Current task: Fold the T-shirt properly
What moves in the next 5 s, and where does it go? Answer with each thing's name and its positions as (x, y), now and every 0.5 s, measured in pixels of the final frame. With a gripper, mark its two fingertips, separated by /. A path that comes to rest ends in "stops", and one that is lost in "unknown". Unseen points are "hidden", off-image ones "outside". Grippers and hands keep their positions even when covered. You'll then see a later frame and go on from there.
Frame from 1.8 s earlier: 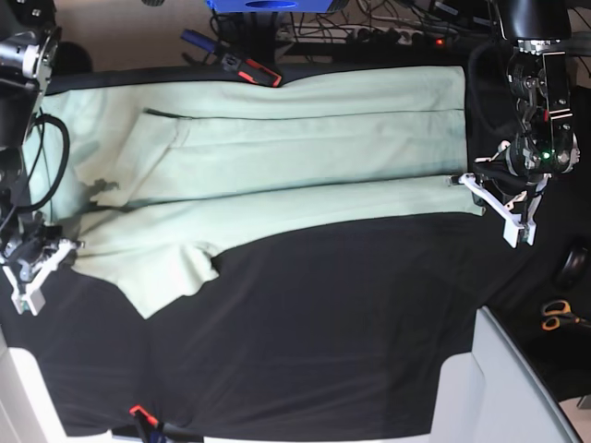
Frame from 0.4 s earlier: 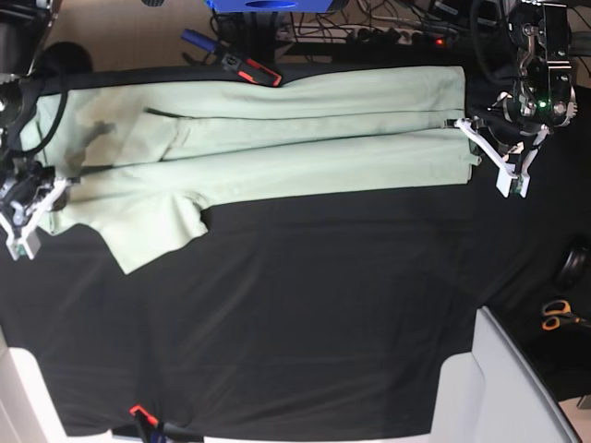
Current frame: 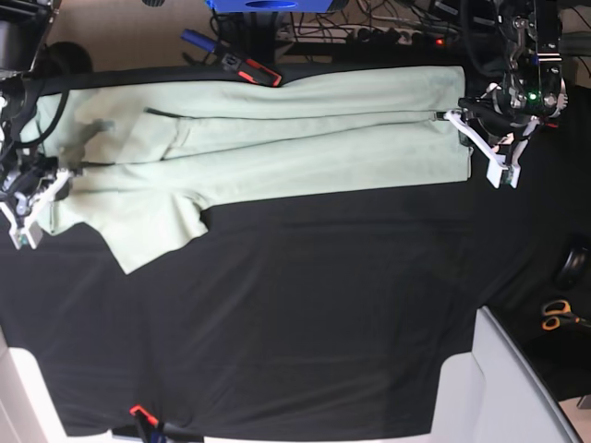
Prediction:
robot's left gripper: (462, 133)/(461, 133) (463, 115)/(462, 115) (535, 139)/(504, 141) (538, 111)/(519, 112) (522, 105)/(518, 106) (524, 107)/(519, 108) stops
robot's right gripper: (66, 190)/(64, 190) (71, 185)/(61, 186) (62, 219)/(36, 219) (137, 251)/(107, 253) (144, 257)/(115, 259) (141, 252)/(140, 252) (138, 227)/(137, 227) (105, 212)/(103, 212) (87, 193)/(86, 194) (91, 163)/(90, 164) (91, 150)/(90, 150)

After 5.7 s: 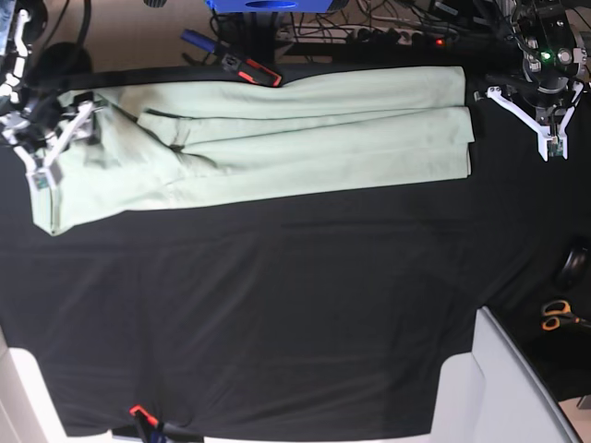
light green T-shirt: (243, 142) (243, 142) (243, 142) (243, 142) (243, 143) (248, 144) (255, 145) (265, 147) (287, 145) (277, 145) (258, 145)
robot's left gripper: (525, 111)/(521, 111) (517, 123)/(481, 126) (529, 105)/(488, 111) (481, 112)/(441, 117) (453, 127)/(430, 131) (443, 121)/(440, 122) (463, 129)/(459, 129) (478, 147)/(474, 146) (504, 144)/(500, 144) (456, 131)/(451, 130) (420, 141)/(415, 141)
robot's right gripper: (97, 135)/(70, 141) (58, 150)/(31, 151) (76, 131)/(49, 136) (77, 131)/(50, 137) (78, 131)/(51, 137) (78, 131)/(51, 137) (78, 128)/(52, 134) (83, 121)/(57, 126) stops

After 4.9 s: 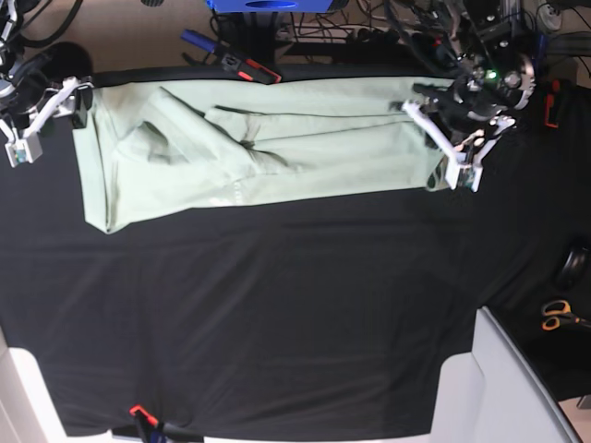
light green T-shirt: (264, 145) (238, 145) (232, 145) stops
robot's left gripper: (431, 136)/(426, 135) (349, 162)/(344, 162) (300, 142)/(295, 141) (294, 145)/(290, 144) (275, 153)/(241, 142) (367, 191)/(367, 191) (556, 113)/(556, 113) (575, 92)/(574, 92) (573, 93)/(573, 93) (556, 104)/(555, 104) (554, 104)/(554, 104)
robot's right gripper: (84, 121)/(57, 127) (83, 122)/(57, 127) (83, 122)/(57, 127) (83, 122)/(57, 127) (83, 123)/(57, 128) (125, 116)/(99, 128) (248, 105)/(248, 105) (322, 113)/(321, 114) (343, 116)/(343, 116) (316, 114)/(316, 114) (267, 111)/(267, 111)

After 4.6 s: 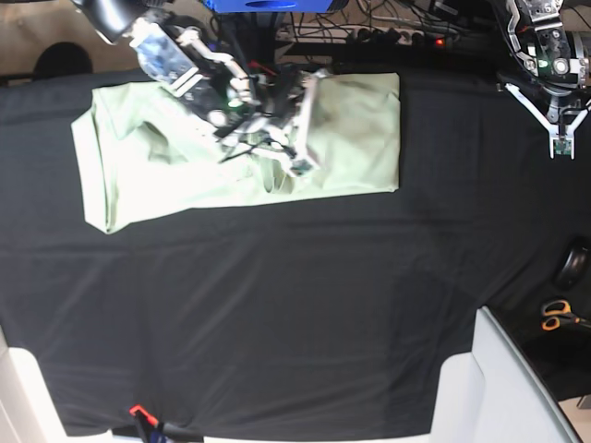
light green T-shirt: (231, 143) (231, 143) (231, 143) (231, 143) (231, 143) (232, 143) (233, 143) (235, 143) (238, 142) (238, 141) (217, 143)
robot's left gripper: (554, 104)/(553, 104) (554, 104)/(554, 104) (525, 111)/(525, 111) (500, 98)/(500, 98) (500, 98)/(500, 98) (500, 98)/(500, 98) (500, 97)/(500, 97) (500, 96)/(499, 96) (496, 85)/(495, 85) stops
robot's right gripper: (299, 113)/(299, 114) (255, 111)/(254, 111) (163, 191)/(163, 191) (48, 179)/(35, 179) (74, 160)/(47, 152) (82, 160)/(57, 152) (127, 152)/(101, 148) (141, 143)/(114, 141) (163, 144)/(136, 144) (155, 133)/(152, 133) (82, 146)/(80, 146)

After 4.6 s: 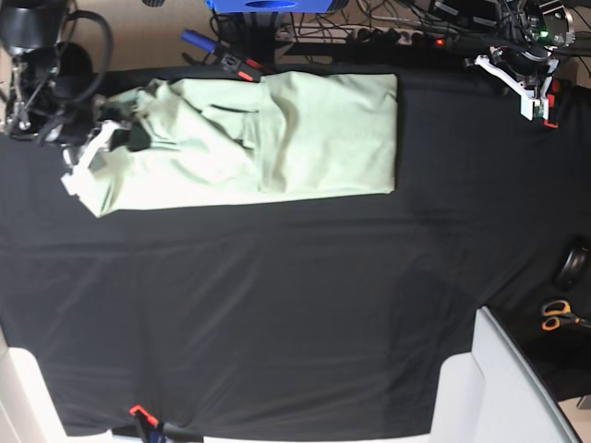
light green T-shirt: (235, 141) (210, 144) (185, 146) (190, 147) (197, 147) (204, 148) (212, 149) (220, 149) (225, 148) (228, 146) (230, 147)
robot's right gripper: (143, 137)/(140, 137) (77, 148)/(75, 148) (75, 153)/(72, 153) (84, 154)/(81, 155) (123, 155)/(120, 157) (162, 141)/(159, 144) (177, 148)/(174, 151) (213, 147)/(210, 149) (231, 136)/(228, 139) (240, 128)/(238, 131) (246, 132)/(244, 136)

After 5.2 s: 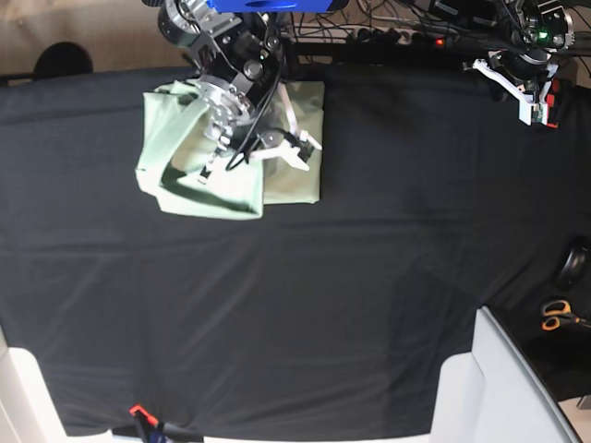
robot's right gripper: (246, 139)/(244, 142) (264, 144)/(261, 147) (264, 138)/(261, 141) (293, 124)/(264, 156) (296, 136)/(254, 171) (247, 147)/(247, 147) (232, 160)/(231, 160) (297, 102)/(263, 131) (300, 100)/(265, 126) (284, 102)/(283, 103) (278, 102)/(277, 102)

